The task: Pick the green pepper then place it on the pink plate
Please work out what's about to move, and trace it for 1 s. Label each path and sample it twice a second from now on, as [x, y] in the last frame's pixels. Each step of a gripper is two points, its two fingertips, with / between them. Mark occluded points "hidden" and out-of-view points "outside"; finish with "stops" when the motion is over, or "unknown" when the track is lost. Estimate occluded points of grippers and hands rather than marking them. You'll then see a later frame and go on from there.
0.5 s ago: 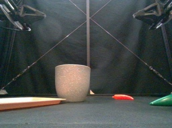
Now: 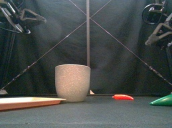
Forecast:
left gripper: [46, 21]/[45, 22] [47, 23]/[46, 24] [47, 24]/[46, 25]
right gripper: [146, 44]/[148, 45] [161, 76]/[165, 77] [168, 92]/[171, 93]

